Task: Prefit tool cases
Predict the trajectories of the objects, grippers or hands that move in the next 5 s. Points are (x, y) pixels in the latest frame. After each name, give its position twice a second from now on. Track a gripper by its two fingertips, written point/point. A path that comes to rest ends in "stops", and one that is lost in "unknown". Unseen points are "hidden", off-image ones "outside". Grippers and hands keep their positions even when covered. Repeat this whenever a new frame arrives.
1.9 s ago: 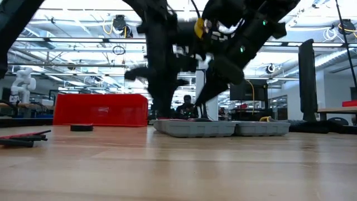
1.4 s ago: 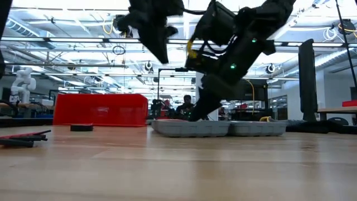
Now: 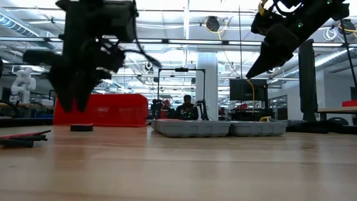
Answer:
black tape roll: (81, 128) (81, 128) (118, 89) (179, 85) (178, 105) (179, 111) (179, 116) (178, 116) (178, 116) (180, 117) (181, 119)
robot's left gripper: (81, 109)/(69, 109) (84, 127)/(72, 129) (110, 99)/(110, 99) (178, 85)/(178, 85) (175, 104)/(174, 104) (177, 113)/(177, 113) (176, 113)/(172, 110) (174, 98)/(171, 98) (166, 113)/(164, 113) (164, 116)/(162, 116) (164, 116)/(162, 116)
robot's right gripper: (247, 77)/(247, 77) (245, 74)/(245, 74) (248, 77)/(248, 77) (259, 85)/(259, 85) (262, 86)/(262, 86) (262, 83)/(262, 83) (262, 83)/(262, 83) (226, 81)/(226, 81) (188, 101)/(188, 101) (178, 110)/(178, 110) (177, 113)/(177, 113)

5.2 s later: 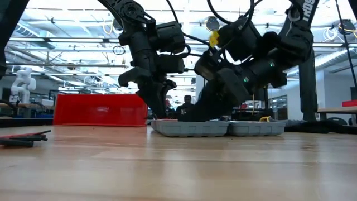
hex key set in red holder: (20, 139) (20, 139) (20, 139) (20, 139) (20, 139) (20, 139) (16, 138) (5, 136) (4, 136) (9, 136) (33, 136)
robot's left gripper: (164, 117)/(162, 117) (163, 117)/(161, 117) (155, 81)/(153, 80) (121, 42)/(117, 42) (85, 77)/(67, 75) (39, 86)/(2, 87) (39, 119)/(8, 134) outside outside (3, 133)/outside (39, 124)/(13, 142)
robot's right gripper: (179, 121)/(179, 121) (175, 113)/(175, 113) (174, 88)/(174, 88) (219, 70)/(219, 70) (239, 80)/(239, 81) (245, 79)/(240, 82) (210, 91)/(204, 94) (197, 84)/(191, 89) (191, 87)/(186, 92) (183, 84)/(179, 89) (127, 128)/(125, 129)

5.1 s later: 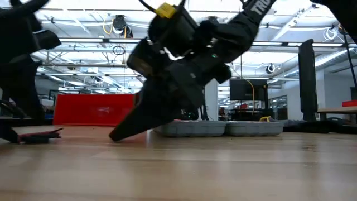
hex key set in red holder: (38, 136) (75, 135) (98, 133) (102, 133) (106, 133) (110, 133) (110, 127) (107, 126) (102, 128) (102, 126) (103, 125)
robot's left gripper: (46, 123)/(23, 141) (73, 119)/(58, 136) (92, 116)/(82, 130) (77, 112)/(70, 120) (87, 134)/(81, 142) (107, 128)/(103, 136) (119, 108)/(116, 116) (111, 116)/(106, 123) (98, 129)/(93, 136) (101, 129)/(97, 136) (103, 129)/(99, 136)
robot's right gripper: (118, 135)/(117, 135) (95, 126)/(95, 126) (95, 127)/(95, 127) (109, 100)/(109, 100) (122, 136)/(122, 136) (119, 137)/(119, 137) (117, 137)/(117, 137) (118, 138)/(118, 138) (114, 135)/(114, 135) (110, 130)/(110, 130) (111, 133)/(111, 130)

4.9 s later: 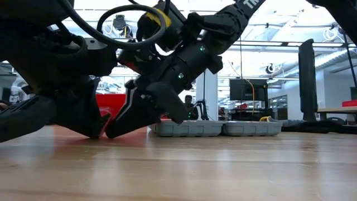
hex key set in red holder: (103, 126) (103, 124) (102, 124) (108, 126) (129, 131) (163, 140) (169, 141) (168, 141) (167, 141) (163, 142) (163, 142)
robot's left gripper: (103, 129)/(99, 136) (103, 129)/(99, 136) (104, 129)/(100, 136) (110, 122)/(106, 129) (112, 103)/(109, 110) (113, 102)/(110, 109) (136, 106)/(134, 111) (148, 120)/(149, 120) (140, 130)/(144, 127) (118, 140)/(124, 133) (148, 132)/(164, 126)
robot's right gripper: (111, 132)/(111, 131) (113, 133)/(112, 127) (112, 127)/(112, 121) (111, 126)/(111, 120) (112, 126)/(111, 120) (164, 110)/(159, 108) (180, 106)/(172, 106) (211, 146)/(201, 143) (204, 154)/(195, 150) (199, 152)/(190, 148) (199, 152)/(190, 148)

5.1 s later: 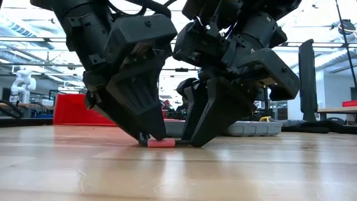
hex key set in red holder: (163, 142) (178, 144) (176, 143) (146, 144) (134, 144) (134, 144) (133, 133) (133, 121) (140, 112) (167, 113) (167, 114)
robot's left gripper: (149, 139)/(165, 133) (164, 141)/(176, 135) (180, 121)/(180, 120) (181, 96)/(182, 96) (117, 36)/(117, 35) (99, 45)/(100, 45) (109, 32)/(109, 31) (111, 31)/(111, 31) (114, 31)/(114, 31) (124, 23)/(124, 23) (128, 29)/(128, 30)
robot's right gripper: (199, 152)/(189, 148) (200, 153)/(191, 149) (195, 150)/(185, 146) (174, 137)/(167, 132) (161, 118)/(153, 116) (133, 113)/(129, 112) (127, 128)/(125, 126) (125, 125)/(125, 125) (148, 90)/(148, 90) (170, 103)/(170, 103) (167, 98)/(167, 98)

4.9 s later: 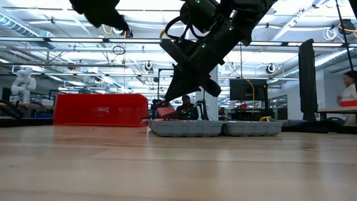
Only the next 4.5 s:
hex key set in red holder: (166, 112) (170, 119) (168, 120) stops
robot's left gripper: (128, 28)/(128, 29) (125, 31)/(125, 32) (120, 48)/(121, 48) (134, 79)/(134, 80) (136, 87)/(136, 87) (156, 101)/(156, 101) (158, 122)/(158, 122) (158, 124)/(158, 124) stops
robot's right gripper: (167, 98)/(167, 98) (162, 117)/(162, 117) (158, 95)/(158, 95) (163, 106)/(163, 106) (171, 122)/(171, 122) (178, 111)/(178, 111) (164, 110)/(164, 110) (161, 110)/(161, 110) (162, 123)/(162, 123) (165, 122)/(165, 122)

